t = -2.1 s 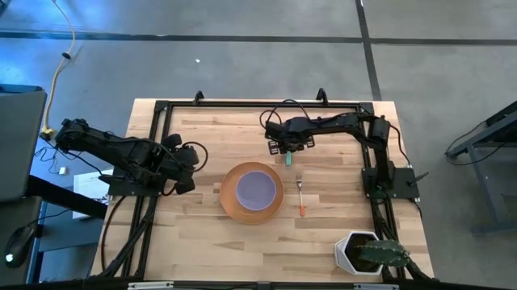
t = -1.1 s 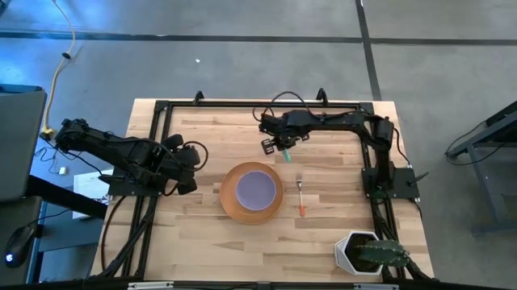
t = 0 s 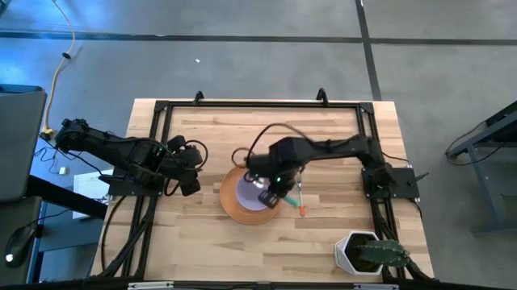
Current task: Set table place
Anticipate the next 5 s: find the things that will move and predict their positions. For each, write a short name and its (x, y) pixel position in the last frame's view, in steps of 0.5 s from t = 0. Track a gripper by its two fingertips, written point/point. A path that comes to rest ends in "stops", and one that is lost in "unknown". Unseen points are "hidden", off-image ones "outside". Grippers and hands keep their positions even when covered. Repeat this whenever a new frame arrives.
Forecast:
robot's left gripper: (199, 161)/(202, 169) (200, 162)/(202, 170) (200, 162)/(202, 170) (200, 162)/(202, 170) (200, 162)/(202, 170) (200, 162)/(202, 170) (201, 163)/(204, 170) (201, 163)/(204, 170) (201, 163)/(204, 170) (201, 163)/(204, 171) (212, 173)/(213, 179)
robot's right gripper: (280, 194)/(280, 194) (276, 205)/(277, 205) (274, 194)/(274, 193) (275, 198)/(275, 198) (274, 198)/(275, 197) (269, 198)/(270, 198) (274, 200)/(275, 200) (272, 201)/(274, 199) (271, 202)/(274, 199) (264, 195)/(267, 191) (270, 167)/(272, 164)

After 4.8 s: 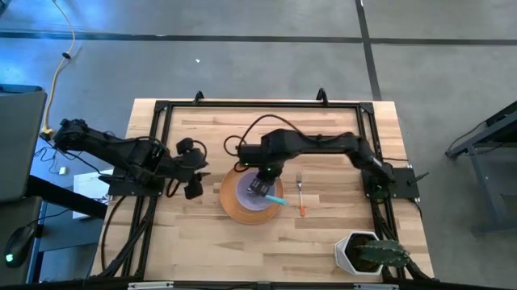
robot's left gripper: (208, 164)/(209, 172) (205, 177)/(206, 178) (203, 174)/(203, 174) (203, 175)/(203, 175) (203, 172)/(203, 172) stops
robot's right gripper: (265, 182)/(268, 177) (291, 140)/(291, 140) (332, 135)/(332, 135) (331, 155)/(331, 155) (333, 162)/(333, 162) (331, 162)/(331, 162) (325, 162)/(325, 162) (323, 155)/(323, 155) (321, 154)/(321, 154) (321, 155)/(321, 155) (326, 153)/(326, 153)

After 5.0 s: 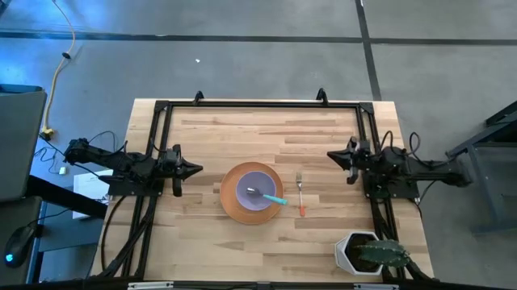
robot's left gripper: (203, 168)/(203, 168) (203, 168)/(203, 168) (203, 168)/(203, 168) (202, 168)/(202, 168) (201, 166)/(201, 166) (201, 166)/(201, 166) (201, 162)/(201, 162) (201, 152)/(201, 152) (201, 152)/(201, 152) (201, 153)/(201, 153) (203, 161)/(203, 161)

